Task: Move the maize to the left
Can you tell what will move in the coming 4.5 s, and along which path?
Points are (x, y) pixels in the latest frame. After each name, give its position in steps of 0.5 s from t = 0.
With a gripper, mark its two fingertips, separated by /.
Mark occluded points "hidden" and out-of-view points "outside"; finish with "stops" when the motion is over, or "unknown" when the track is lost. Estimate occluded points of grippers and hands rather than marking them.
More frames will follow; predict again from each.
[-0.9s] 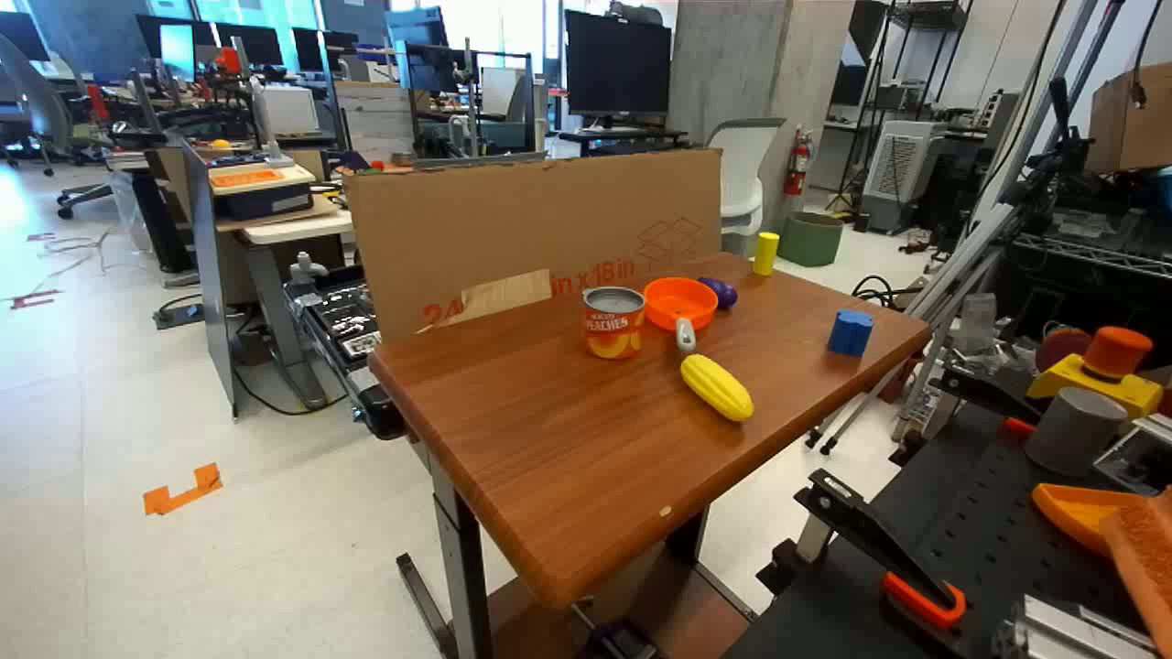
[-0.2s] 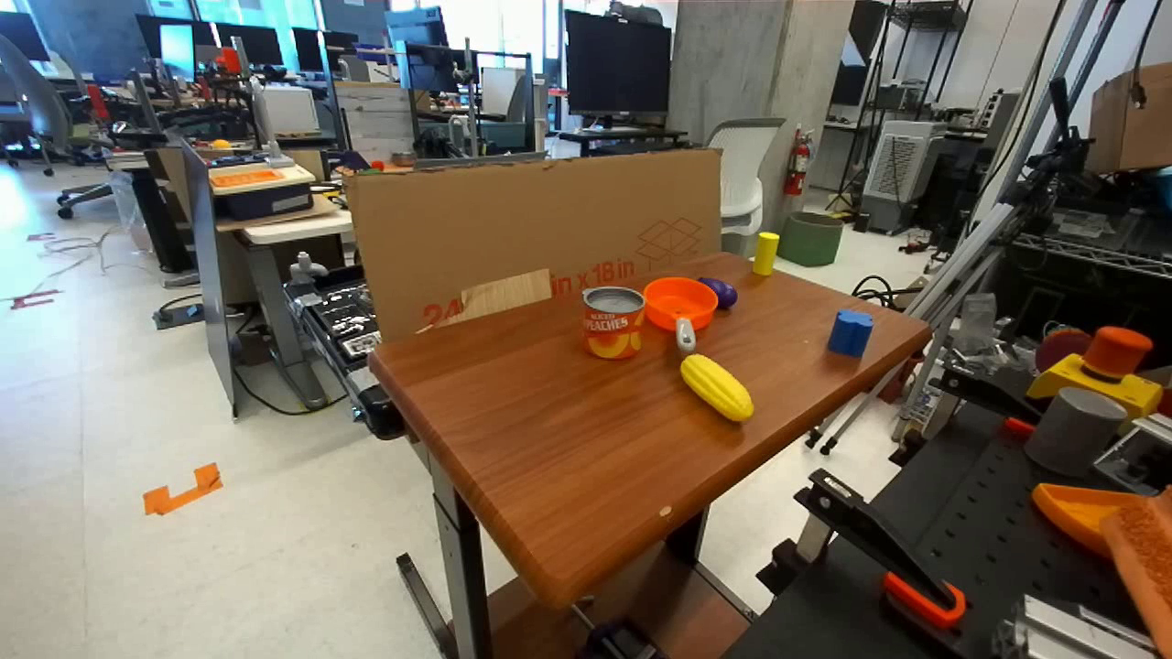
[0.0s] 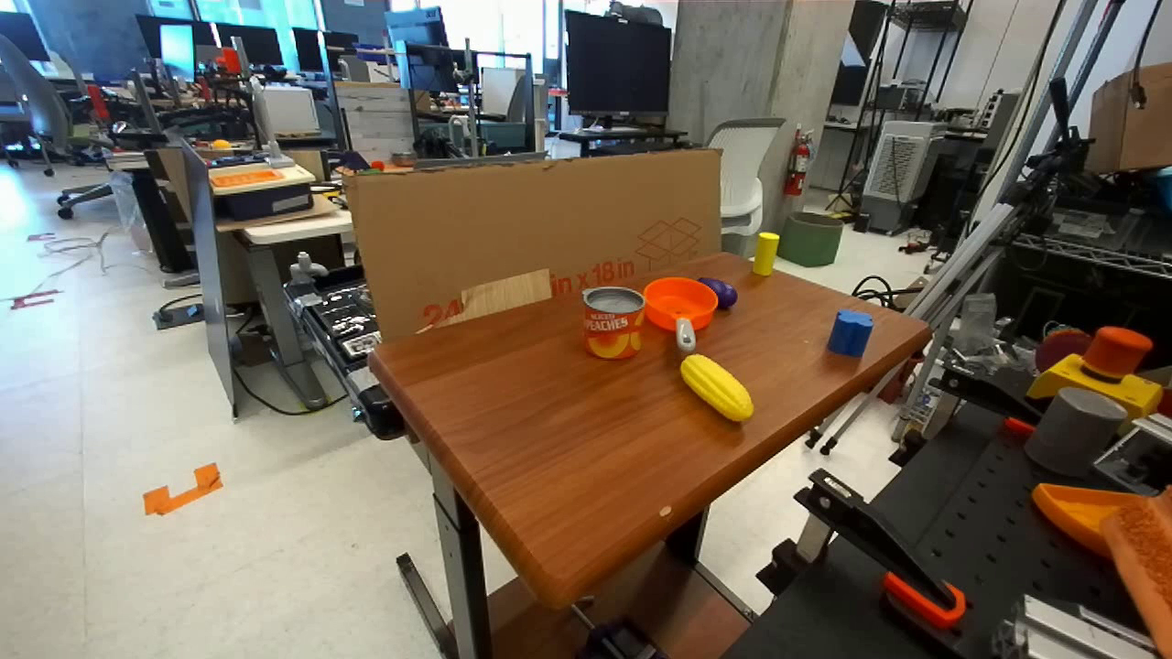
yellow toy corn cob: (716, 386) (716, 386) (716, 386) (716, 386) (728, 380) (688, 376) (611, 399) (568, 422) (562, 439) (562, 439)
gripper: outside (802, 135)/(716, 147) (748, 276)/(672, 295) (749, 369)/(683, 398) (746, 394)/(712, 413) (692, 412)/(692, 412) (597, 445)/(597, 445) (564, 458)/(556, 464) (582, 439)/(528, 474) (616, 455)/(533, 526)

